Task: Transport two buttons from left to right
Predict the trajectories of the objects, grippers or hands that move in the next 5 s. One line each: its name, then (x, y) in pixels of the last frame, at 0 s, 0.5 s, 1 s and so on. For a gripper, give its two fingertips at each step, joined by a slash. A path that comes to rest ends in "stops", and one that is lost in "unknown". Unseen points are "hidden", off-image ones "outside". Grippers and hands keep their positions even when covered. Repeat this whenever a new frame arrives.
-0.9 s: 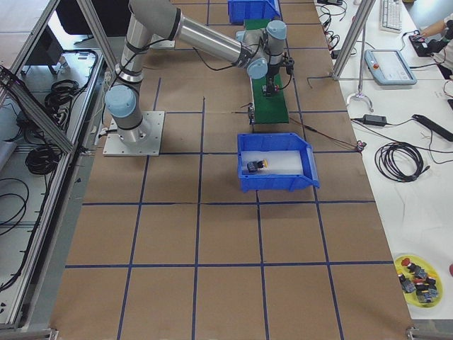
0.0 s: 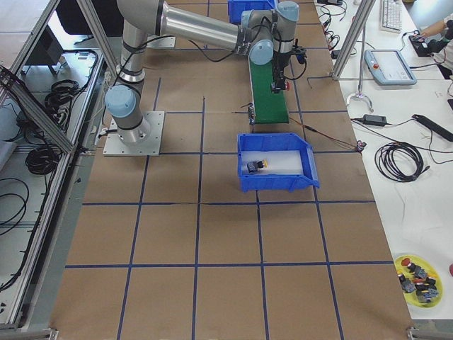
red-capped push button: (280, 87) (282, 112) (283, 138) (285, 154) (285, 159) stops
robot's right gripper: (275, 88)/(276, 93) (278, 108)/(280, 115) (277, 137)/(279, 145) (280, 156)/(282, 164) (280, 158)/(282, 166) (281, 159)/(283, 167) (281, 159)/(283, 168) (282, 152)/(286, 169) (282, 135)/(287, 153) (278, 88)/(282, 105) (258, 48)/(258, 62)

